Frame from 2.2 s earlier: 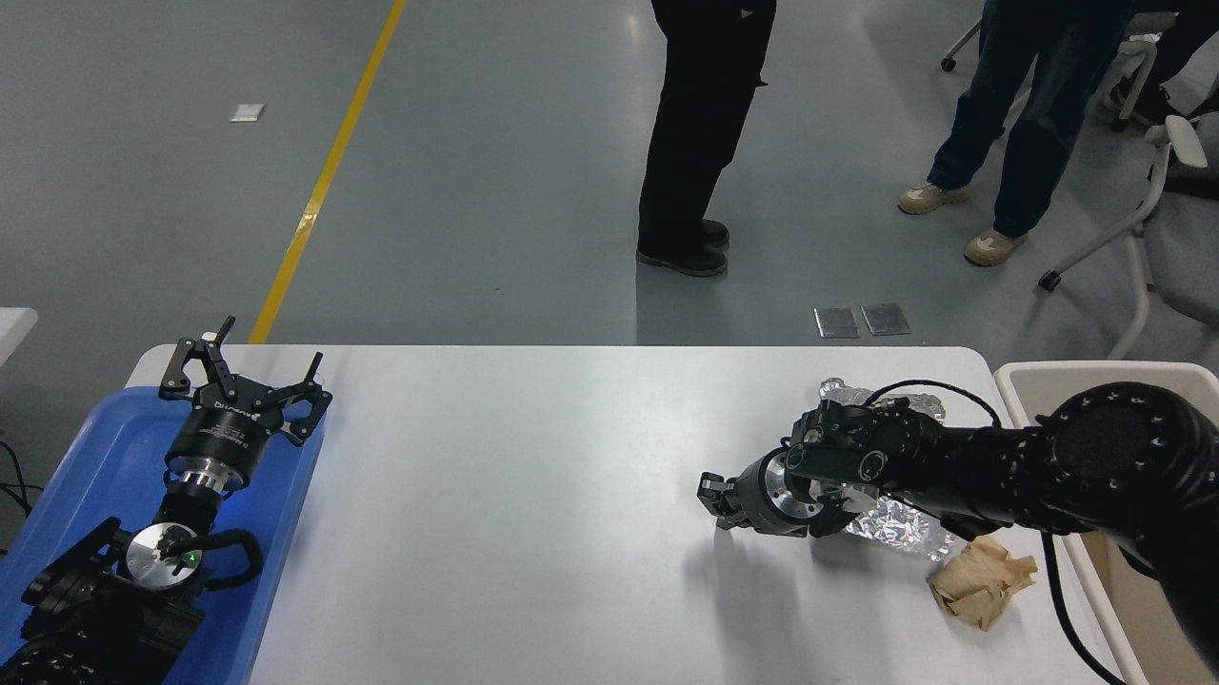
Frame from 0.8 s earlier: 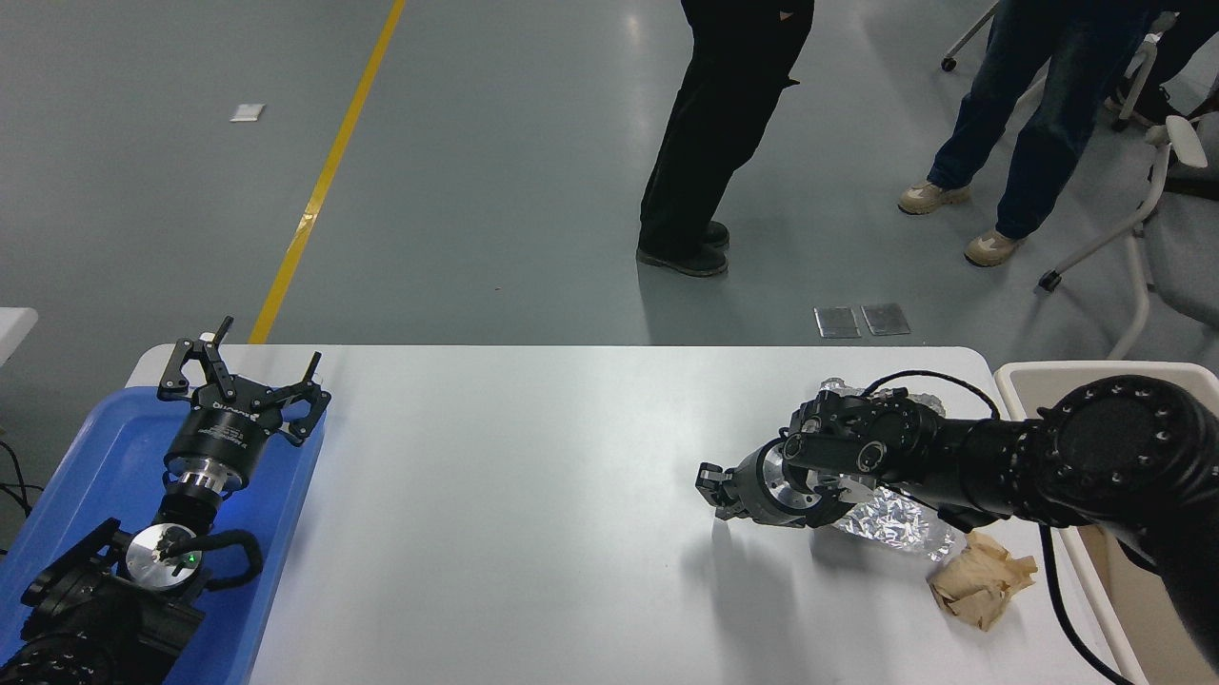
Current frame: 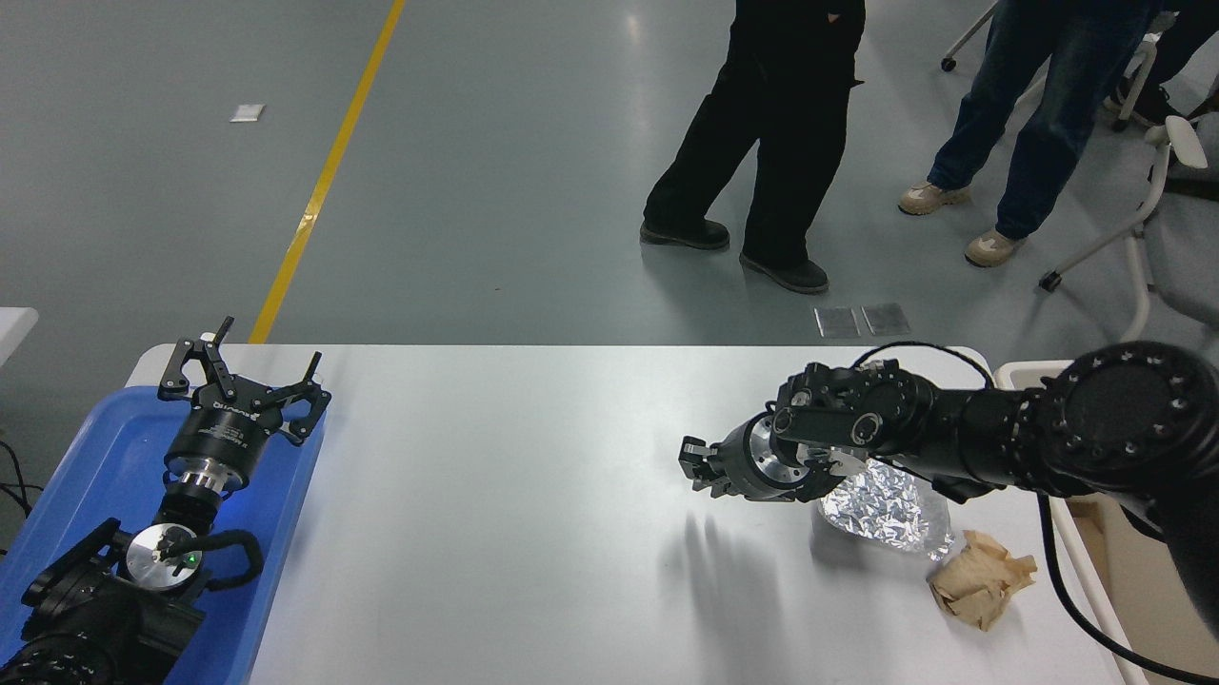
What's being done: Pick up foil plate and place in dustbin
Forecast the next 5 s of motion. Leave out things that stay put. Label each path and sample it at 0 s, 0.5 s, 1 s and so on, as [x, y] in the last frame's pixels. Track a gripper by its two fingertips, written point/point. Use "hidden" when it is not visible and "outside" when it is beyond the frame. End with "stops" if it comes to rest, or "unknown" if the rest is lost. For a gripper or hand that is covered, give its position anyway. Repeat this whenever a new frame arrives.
robot's right gripper: [682, 477]/[735, 496] [694, 431]/[776, 453] [790, 350]/[895, 365] [977, 276]/[1112, 292] [1014, 299]/[1150, 320] [988, 377]/[1089, 379] [914, 438]/[991, 449] [919, 458]/[984, 477] [917, 467]/[955, 482] [934, 488]/[934, 488] [936, 481]/[936, 481]

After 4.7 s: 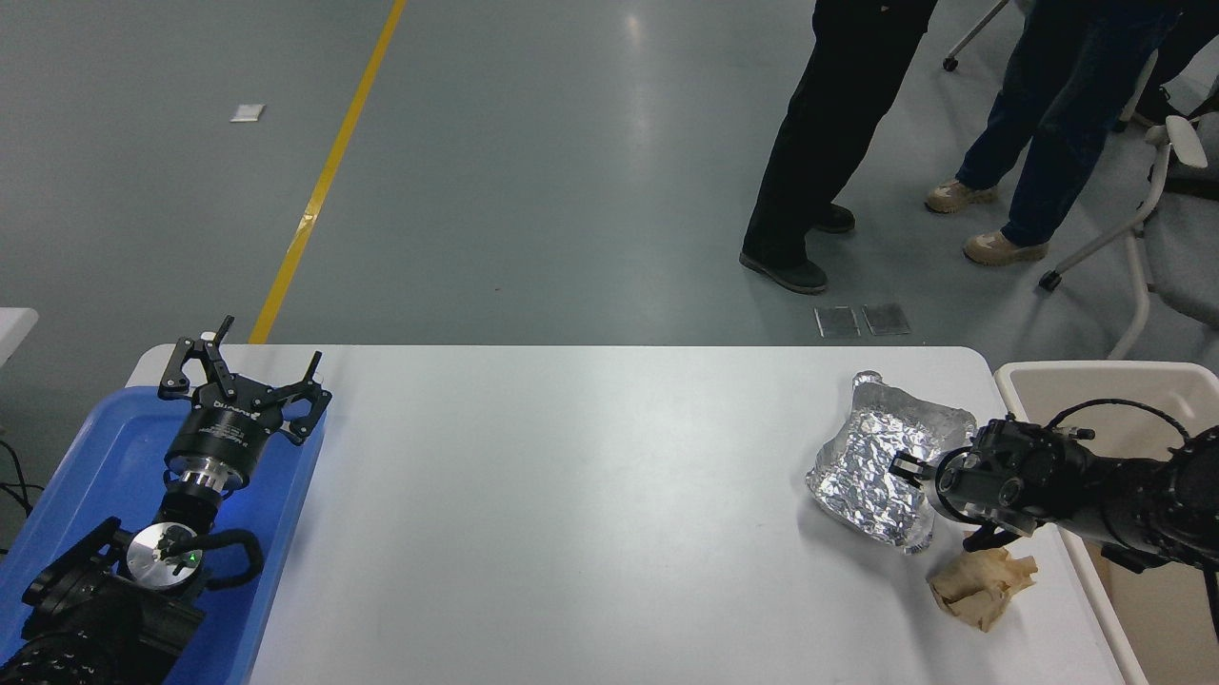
foil plate: [888, 464] [873, 462] [834, 458] [841, 354] [875, 312] [1021, 277] [1157, 357] [1190, 450] [1198, 498] [1141, 559] [1102, 573]
robot's right gripper: [932, 488]/[932, 488] [940, 475]/[940, 475] [903, 467]/[903, 467] [905, 368]/[905, 368] [939, 321]/[939, 321] [1094, 304]/[1094, 304] outside outside outside outside outside

